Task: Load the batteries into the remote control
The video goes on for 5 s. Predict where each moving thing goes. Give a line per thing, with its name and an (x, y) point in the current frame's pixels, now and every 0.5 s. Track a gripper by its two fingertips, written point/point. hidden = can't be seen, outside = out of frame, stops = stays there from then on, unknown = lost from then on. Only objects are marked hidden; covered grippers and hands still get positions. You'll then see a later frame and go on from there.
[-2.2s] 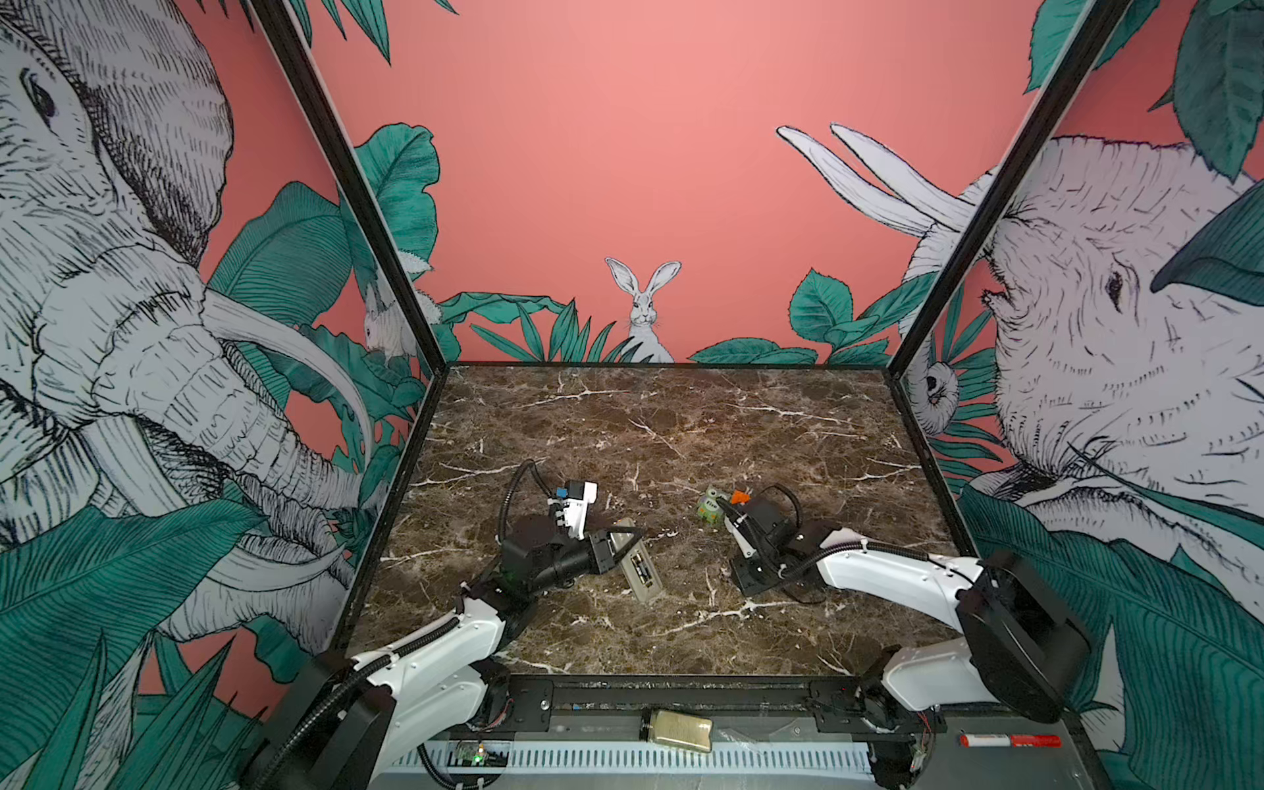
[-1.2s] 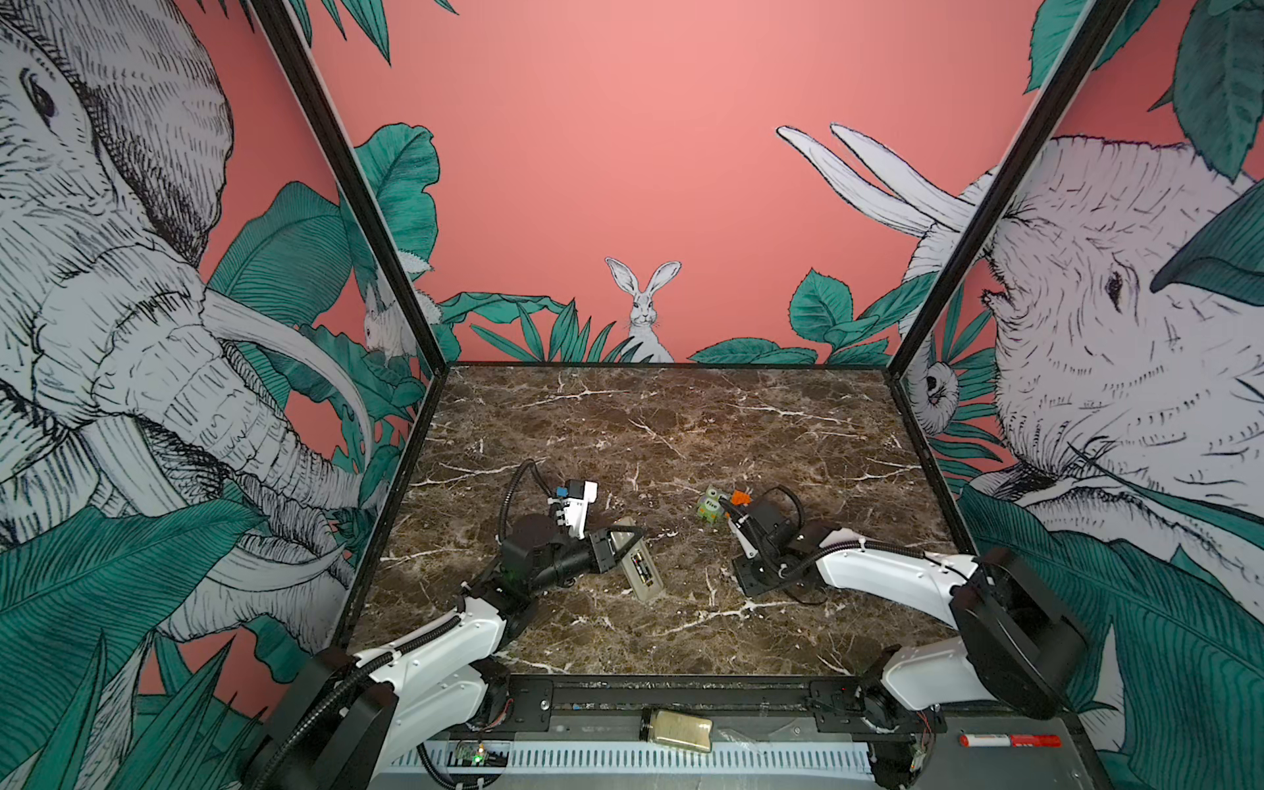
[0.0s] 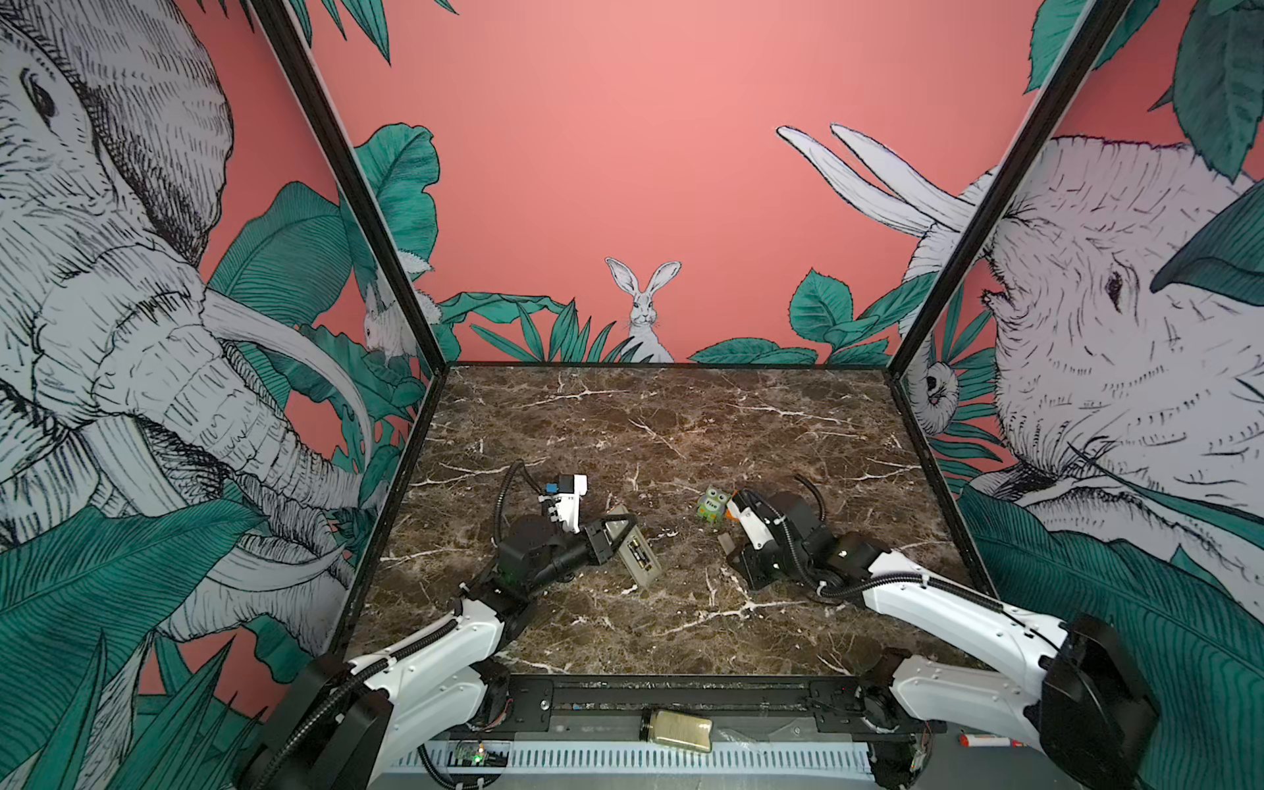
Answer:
beige battery cover: (727, 543) (701, 535) (673, 539) (652, 541) (645, 540) (642, 539) stops
right gripper: (729, 561)/(735, 549) (703, 553)/(711, 541) (679, 557)/(685, 545) (656, 561)/(664, 547) (649, 558)/(657, 544) (646, 556)/(654, 542) stops

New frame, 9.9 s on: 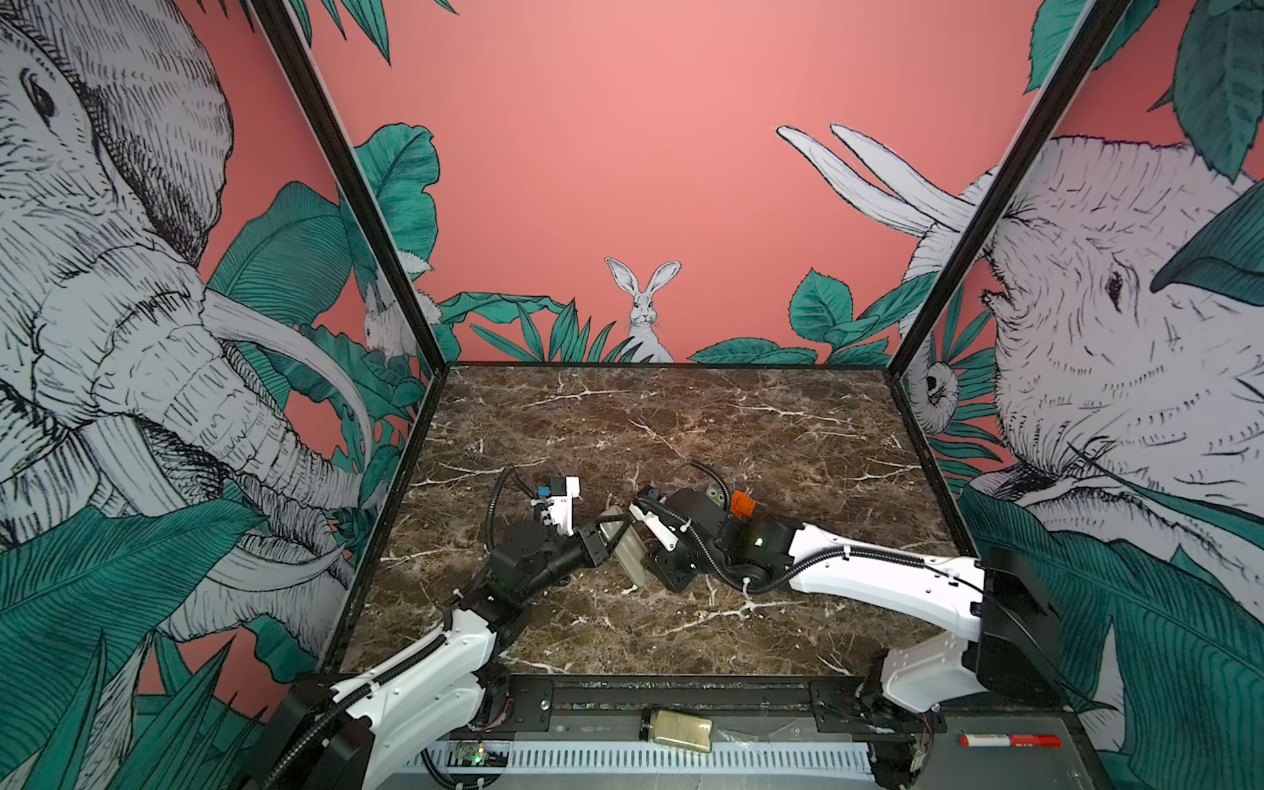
white remote control: (632, 549) (632, 549) (634, 549) (634, 546) (631, 540) (629, 536) (628, 535) (628, 535) (637, 527) (639, 519) (643, 515)
beige battery cover: (636, 559) (636, 559) (639, 559) (639, 556) (637, 550) (635, 546) (634, 545) (634, 545) (642, 537) (647, 531) (651, 528)
left gripper: (632, 519)/(616, 529) (632, 519)/(616, 529) (632, 516)/(616, 528) (631, 515)/(615, 527) (626, 513)/(612, 523) (623, 509)/(609, 520) (622, 508)/(607, 518) (625, 512)/(602, 513) (636, 508)/(607, 510) (644, 517)/(617, 507) (646, 524)/(622, 504)

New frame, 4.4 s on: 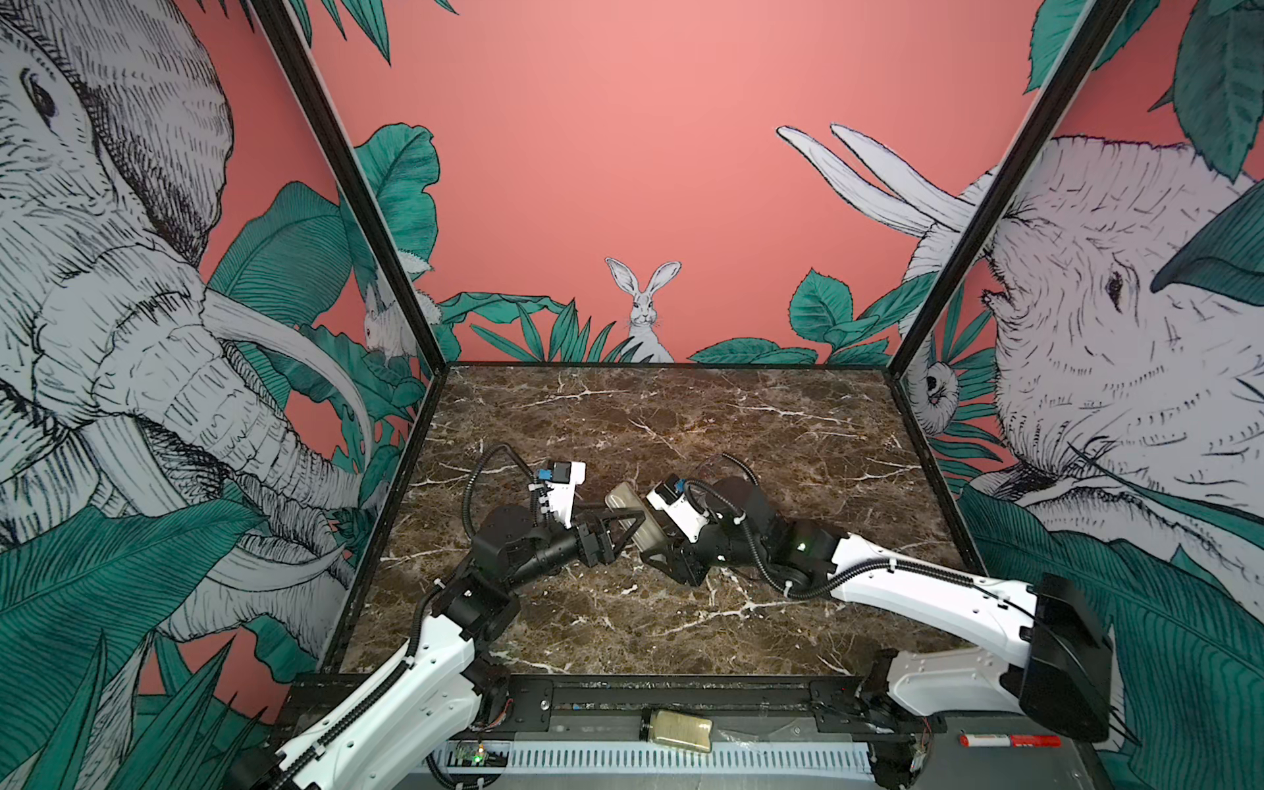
white remote control: (638, 519) (642, 516) (647, 512) (649, 512) (650, 512) (650, 510) (650, 511) (633, 500) (611, 491) (594, 482) (586, 474)
left gripper: (644, 515)/(616, 508) (646, 523)/(621, 505) (647, 530)/(625, 502) (652, 528)/(632, 507) (657, 524)/(638, 514) (658, 523)/(641, 517) (659, 522)/(643, 517) (645, 503)/(627, 504) (627, 489)/(603, 491) (611, 476)/(583, 476) (601, 467)/(574, 467)
right gripper: (642, 557)/(662, 535) (647, 557)/(664, 533) (653, 557)/(667, 530) (654, 557)/(668, 529) (654, 557)/(668, 529) (654, 557)/(668, 528) (652, 565)/(668, 520) (660, 558)/(679, 515) (678, 546)/(704, 516) (692, 544)/(722, 520) (695, 545)/(725, 521)

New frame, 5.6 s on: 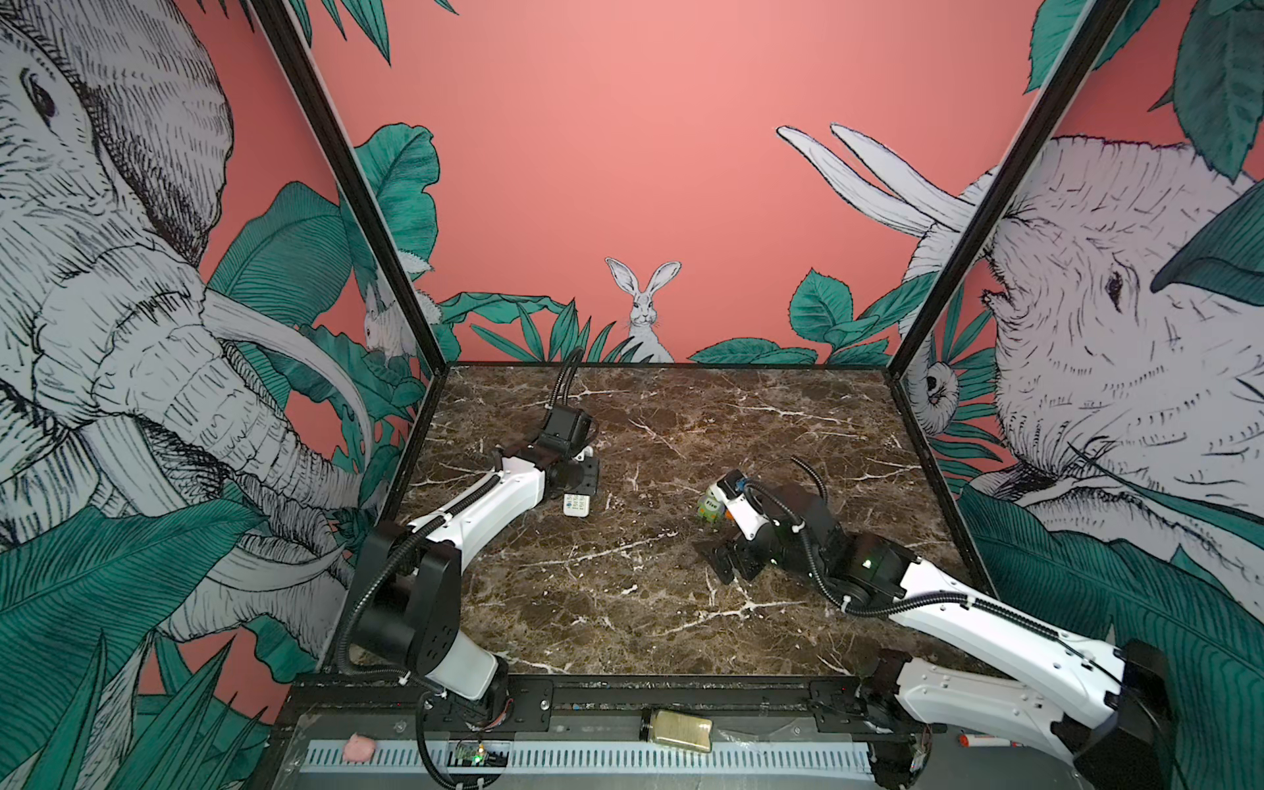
left gripper: (596, 476)/(569, 474) (596, 488)/(567, 486) (598, 498)/(567, 495) (601, 500)/(567, 496) (602, 501)/(566, 496) (604, 501)/(565, 496) (606, 500)/(564, 495) (609, 498)/(563, 493) (599, 500)/(552, 493) (581, 503)/(534, 495) (555, 500)/(486, 496)
right gripper: (695, 545)/(725, 521) (695, 545)/(725, 521) (695, 545)/(725, 521) (695, 545)/(725, 521) (695, 545)/(725, 521) (695, 545)/(725, 521) (697, 546)/(727, 522) (700, 547)/(730, 523) (721, 542)/(757, 522) (755, 534)/(800, 520) (793, 515)/(847, 513)

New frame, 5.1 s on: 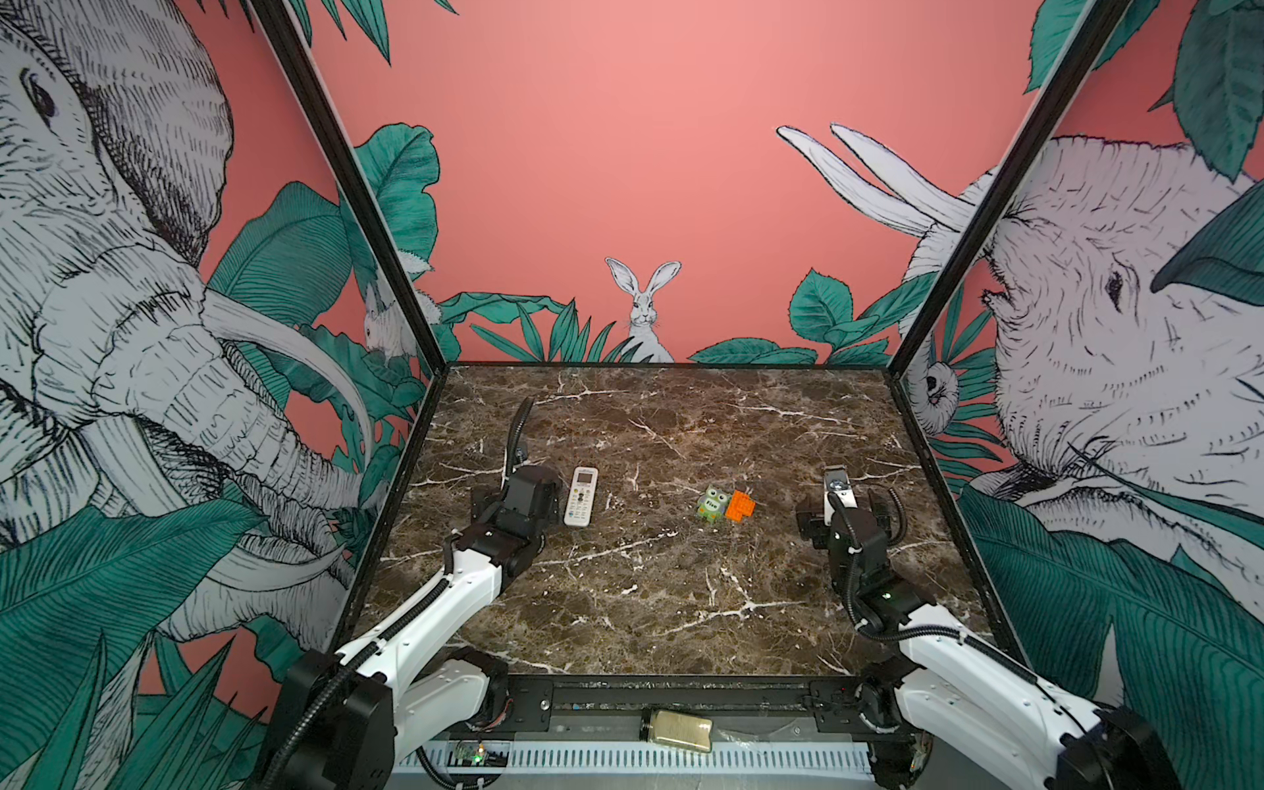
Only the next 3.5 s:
left gripper: (551, 500)/(478, 496) (559, 474)/(480, 482) (547, 480)/(474, 488) stops
right gripper: (798, 512)/(853, 512) (800, 512)/(859, 512) (804, 506)/(865, 506) (818, 478)/(883, 478) stops

